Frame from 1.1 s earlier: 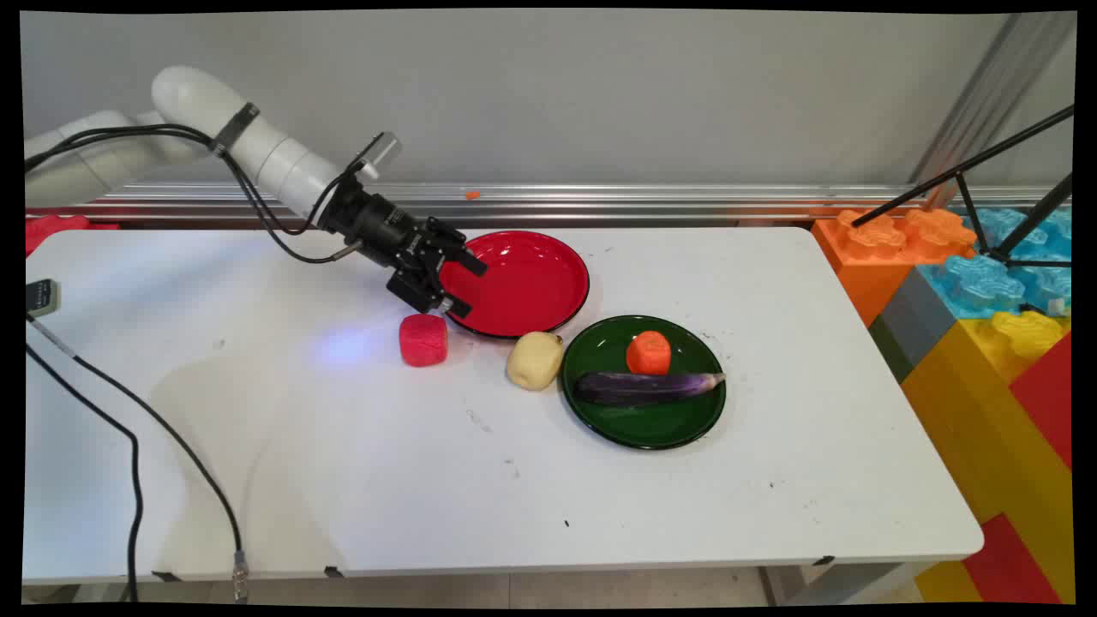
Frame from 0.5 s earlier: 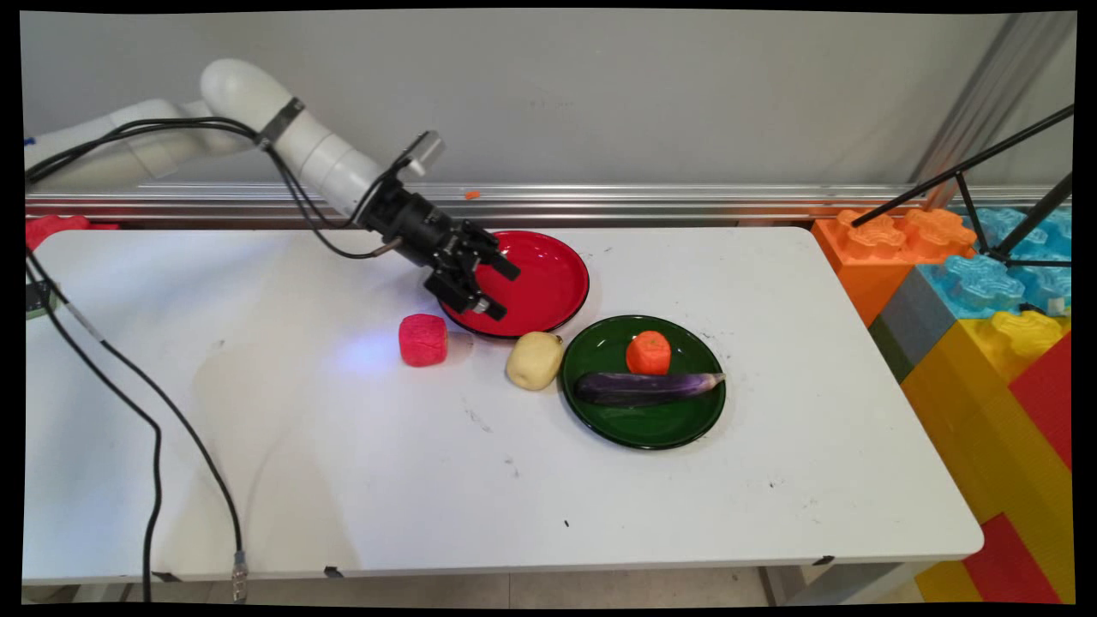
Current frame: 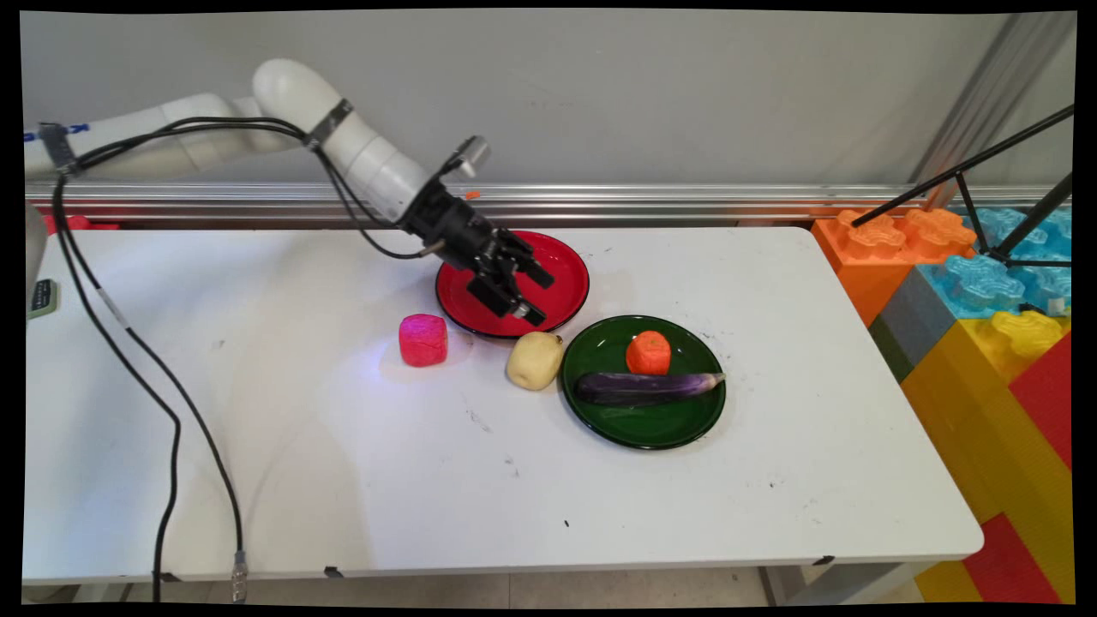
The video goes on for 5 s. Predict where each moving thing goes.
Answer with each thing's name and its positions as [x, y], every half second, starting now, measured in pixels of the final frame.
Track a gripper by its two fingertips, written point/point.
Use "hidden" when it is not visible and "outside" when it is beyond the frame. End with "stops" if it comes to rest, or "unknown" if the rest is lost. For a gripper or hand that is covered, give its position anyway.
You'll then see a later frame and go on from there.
orange carrot piece: [648, 355] [648, 355] [648, 355] [648, 355] [648, 355] [649, 351] [651, 338] [640, 325] [599, 323] [554, 330] [504, 347]
robot gripper: [542, 320]/[550, 283] [579, 330]/[586, 293] [618, 342]/[619, 304] [648, 356]/[646, 319] [664, 363]/[658, 328] [669, 359]/[661, 326] [672, 344]/[668, 316] [660, 330]/[664, 306] [618, 328]/[623, 304] [572, 335]/[579, 311] [520, 352]/[531, 328]

